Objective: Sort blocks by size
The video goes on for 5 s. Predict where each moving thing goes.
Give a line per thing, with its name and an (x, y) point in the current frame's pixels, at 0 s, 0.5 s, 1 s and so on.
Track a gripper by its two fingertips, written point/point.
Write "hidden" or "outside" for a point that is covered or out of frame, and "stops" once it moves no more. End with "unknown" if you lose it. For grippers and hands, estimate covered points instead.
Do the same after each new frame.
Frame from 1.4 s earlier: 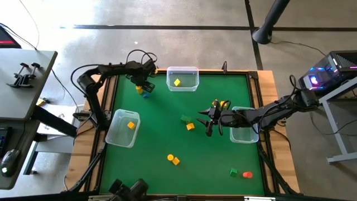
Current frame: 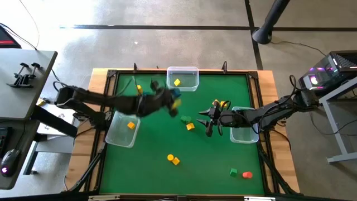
yellow cube: (216, 103) (216, 103) (216, 103) (216, 103) (216, 103) hidden (216, 103) (216, 103) (214, 102) (206, 94) (191, 82)
robot's left gripper: (177, 90)/(179, 93) (150, 110)/(153, 113) (126, 126)/(130, 128) (126, 134)/(129, 135) (128, 131)/(134, 135) (139, 117)/(144, 123) (157, 106)/(161, 114) (167, 110)/(172, 117) (170, 110)/(175, 117) stops
robot's right gripper: (197, 120)/(198, 114) (196, 120)/(198, 114) (196, 120)/(198, 114) (196, 122)/(198, 116) (196, 121)/(198, 115) (197, 118)/(199, 112) (213, 105)/(216, 99) (216, 106)/(220, 100) (214, 106)/(217, 102) (207, 97)/(208, 96) (193, 81)/(193, 81)

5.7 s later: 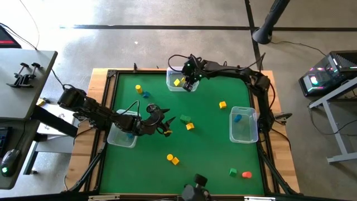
robot's right gripper: (186, 81)/(187, 80) (190, 86)/(191, 82) (213, 119)/(214, 114) (234, 153)/(234, 147) (245, 161)/(246, 155) (250, 177)/(250, 166) (249, 180)/(249, 169) (249, 177)/(249, 170) (240, 163)/(241, 158) (243, 130)/(244, 126) (240, 129)/(242, 125)

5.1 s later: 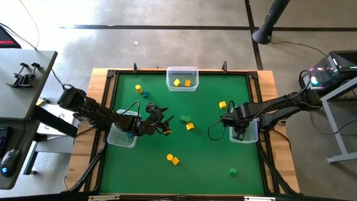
robot's left gripper: (169, 108)/(174, 115) (169, 108)/(174, 115) (170, 108)/(175, 115) (175, 110)/(180, 118) (186, 112)/(191, 121) (193, 141)/(194, 152) (192, 161)/(190, 169) (190, 156)/(186, 166) (185, 161)/(178, 171) (180, 159)/(174, 167) (182, 158)/(176, 165)
robot's right gripper: (240, 130)/(242, 125) (239, 130)/(241, 124) (233, 121)/(236, 113) (213, 132)/(214, 124) (209, 136)/(209, 128) stops

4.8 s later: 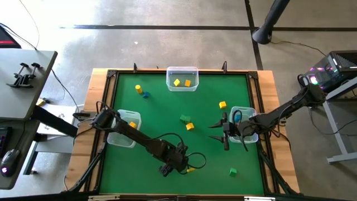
robot's left gripper: (182, 158)/(176, 166) (180, 159)/(174, 166) (181, 161)/(178, 165) (185, 161)/(182, 165) (197, 143)/(195, 147) (163, 122)/(163, 126) (137, 120)/(138, 124) (125, 124)/(129, 128) (124, 121)/(128, 127) (150, 96)/(154, 102) (136, 84)/(142, 87)

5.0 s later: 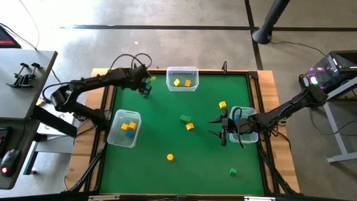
yellow cylinder: hidden (139, 89) (139, 89) (139, 89) (139, 89) hidden (193, 114) (194, 117) (195, 119) (194, 126) (194, 129)
robot's left gripper: (136, 84)/(142, 87) (134, 83)/(142, 86) (136, 88)/(143, 91) (137, 90)/(141, 92) (139, 91)/(142, 93) (174, 98)/(176, 101) (197, 121)/(197, 125) (197, 121)/(197, 125) (197, 120)/(197, 125) (196, 124)/(196, 128) (195, 128)/(195, 132)
robot's right gripper: (207, 131)/(208, 123) (207, 131)/(208, 123) (207, 131)/(208, 123) (207, 131)/(208, 123) (208, 131)/(208, 123) (208, 130)/(208, 122) (209, 129)/(210, 120) (205, 133)/(205, 124) (198, 127)/(201, 118) (200, 132)/(202, 123) (198, 137)/(198, 128)

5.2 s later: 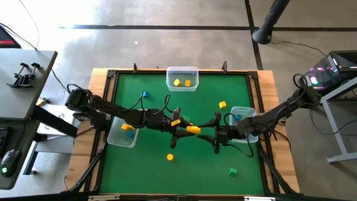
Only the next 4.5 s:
robot's left gripper: (195, 128)/(195, 132) (195, 127)/(195, 133) (189, 116)/(190, 123) (184, 119)/(186, 126) (184, 123)/(186, 131) stops
robot's right gripper: (198, 137)/(198, 128) (198, 136)/(197, 130) (209, 131)/(208, 126) (240, 114)/(241, 110) (247, 118)/(249, 114) (242, 117)/(245, 114) (243, 116)/(246, 112) (241, 119)/(243, 115) (241, 120)/(244, 116) (245, 116)/(249, 110)

